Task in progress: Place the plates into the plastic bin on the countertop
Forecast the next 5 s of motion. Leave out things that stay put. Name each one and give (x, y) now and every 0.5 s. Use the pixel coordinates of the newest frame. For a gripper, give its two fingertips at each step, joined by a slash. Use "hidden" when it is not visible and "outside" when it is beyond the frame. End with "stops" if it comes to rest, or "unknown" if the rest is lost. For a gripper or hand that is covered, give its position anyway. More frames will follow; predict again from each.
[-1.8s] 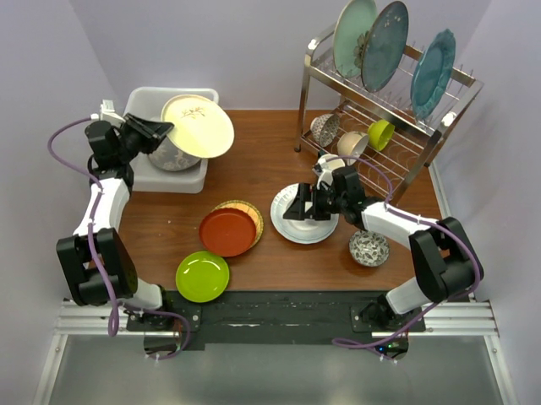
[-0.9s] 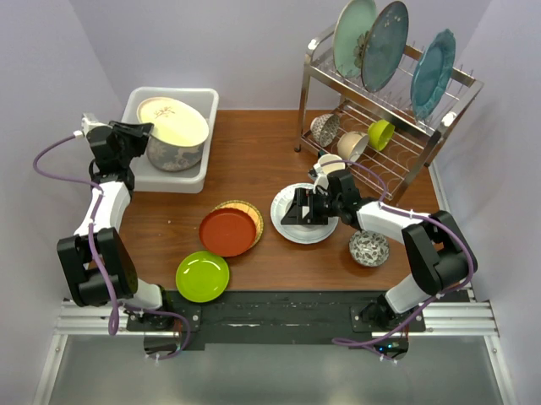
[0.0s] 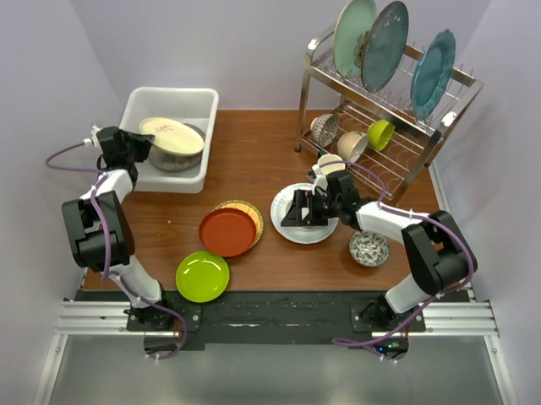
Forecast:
cream plate with twig pattern: (172, 137) (173, 135) (175, 134) (175, 138) (176, 144) stops
robot's left gripper: (151, 139)/(152, 136) (154, 138)/(155, 134) (155, 137)/(156, 134) (157, 147)/(160, 139) (160, 158)/(165, 146) (160, 161)/(168, 144) (160, 168)/(171, 153) (142, 147)/(159, 134) (159, 129)/(179, 119) (168, 163)/(186, 155) (180, 213)/(196, 207)
robot's right gripper: (281, 224)/(299, 223) (281, 225)/(299, 224) (280, 225)/(298, 224) (280, 225)/(298, 224) (280, 225)/(298, 224) (281, 226)/(298, 225) (281, 226)/(298, 225) (281, 227)/(299, 226) (282, 226)/(301, 225) (266, 223)/(283, 218) (253, 230)/(269, 226)

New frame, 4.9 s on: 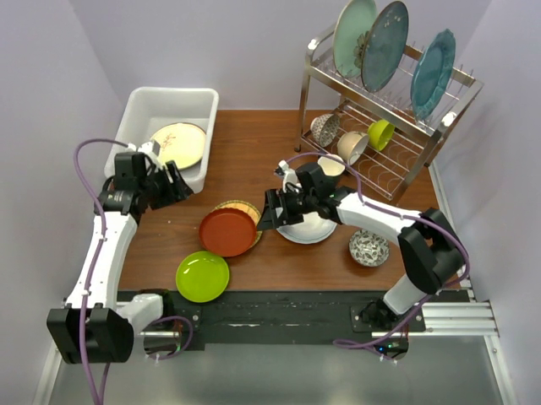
red plate: (227, 232) (227, 232) (227, 232) (228, 232) (229, 233) (230, 233) (229, 232) (227, 223) (223, 197) (217, 171) (205, 149)
robot's left gripper: (175, 198)/(192, 192) (183, 230)/(199, 224) (184, 233)/(200, 226) (184, 235)/(200, 229) (185, 235)/(201, 228) (196, 233)/(206, 228) (205, 237)/(205, 237) (203, 230)/(203, 230) (200, 209)/(200, 209) (196, 178)/(196, 178) (180, 156)/(180, 156)
robot's right gripper: (257, 229)/(274, 225) (253, 232)/(263, 231) (254, 230)/(260, 230) (255, 233)/(259, 233) (256, 232)/(256, 232) (255, 231)/(255, 231) (254, 230)/(255, 230) (244, 224)/(262, 223) (244, 221)/(261, 218) (245, 224)/(262, 220) (246, 226)/(263, 222)

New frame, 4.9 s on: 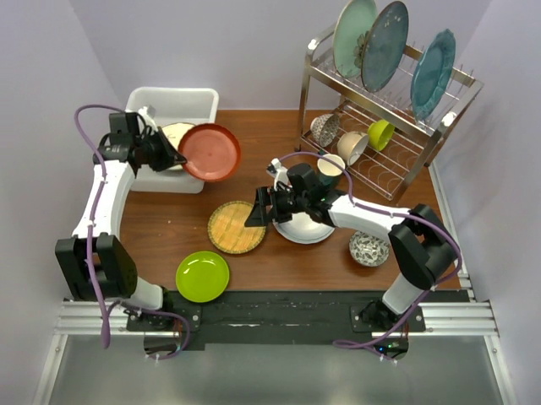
red plate: (209, 152) (193, 139) (187, 138) (173, 135) (170, 139) (171, 142) (173, 141) (179, 144) stops
robot's left gripper: (185, 160)/(185, 160) (170, 149)/(170, 149) (166, 149)/(166, 149) (152, 146)/(152, 146) (151, 155)/(151, 155) (152, 156)/(152, 156) (155, 152)/(155, 152) (158, 154)/(161, 150) (154, 153)/(163, 142) (156, 131)/(170, 119) (171, 153)/(186, 143)
robot's right gripper: (245, 225)/(263, 221) (247, 229)/(265, 225) (248, 231)/(266, 227) (249, 232)/(267, 229) (249, 232)/(267, 229) (250, 233)/(267, 229) (250, 233)/(267, 230) (250, 234)/(268, 230) stops

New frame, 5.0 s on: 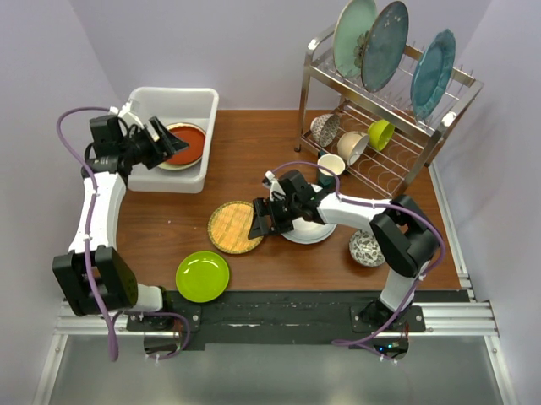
yellow woven plate: (237, 227) (237, 227) (236, 227) (235, 227) (233, 227) (229, 227) (223, 226) (223, 227) (230, 224) (240, 220) (237, 217)
robot's left gripper: (173, 154)/(188, 145) (181, 176)/(198, 170) (188, 215)/(204, 209) (193, 233)/(209, 225) (196, 238)/(212, 231) (195, 238)/(212, 231) (195, 237)/(211, 229) (193, 232)/(210, 224) (191, 232)/(207, 223) (198, 241)/(212, 230) (203, 236)/(215, 224)
robot's right gripper: (249, 237)/(268, 234) (249, 234)/(270, 231) (245, 236)/(265, 233) (245, 236)/(265, 233) (242, 234)/(262, 232) (240, 227)/(257, 227) (246, 224)/(247, 224) (246, 224)/(247, 225) (252, 222)/(253, 223) (262, 217)/(263, 217) (260, 216)/(261, 217)

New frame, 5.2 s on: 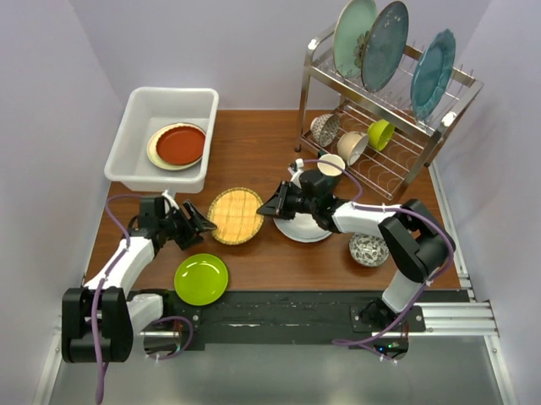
yellow woven plate: (236, 216) (231, 213) (232, 214) (228, 200) (222, 185) (215, 165) (191, 144) (181, 137) (171, 130) (171, 138) (174, 142)
robot's left gripper: (203, 238)/(215, 227) (210, 228)/(217, 221) (216, 218)/(216, 218) (213, 221)/(214, 221) (206, 189)/(206, 189) (200, 169)/(200, 169) (176, 149)/(177, 149) (171, 144)/(171, 144) (157, 134)/(157, 134) (158, 143)/(158, 143) (162, 148)/(162, 148)
robot's right gripper: (258, 211)/(259, 211) (254, 208)/(254, 208) (250, 210)/(259, 216) (249, 212)/(265, 218) (252, 210)/(269, 215) (253, 213)/(271, 217) stops

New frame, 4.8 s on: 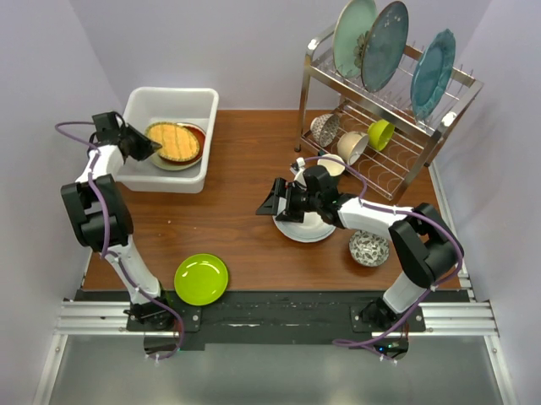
robot's left gripper: (159, 146)/(159, 146) (165, 147)/(165, 147) (164, 154)/(170, 146) (151, 151)/(166, 136) (145, 121)/(163, 106) (198, 137)/(218, 130) (242, 157)/(263, 157) (237, 197)/(258, 194) (205, 225)/(226, 215) (178, 211)/(198, 196) (176, 211)/(195, 196)
robot's right gripper: (257, 212)/(276, 218) (257, 214)/(276, 219) (257, 213)/(276, 219) (257, 213)/(275, 219) (258, 214)/(277, 219) (266, 208)/(285, 214) (291, 200)/(311, 208) (295, 206)/(315, 214) (259, 216)/(280, 217) (230, 247)/(245, 240) (225, 271)/(232, 267)

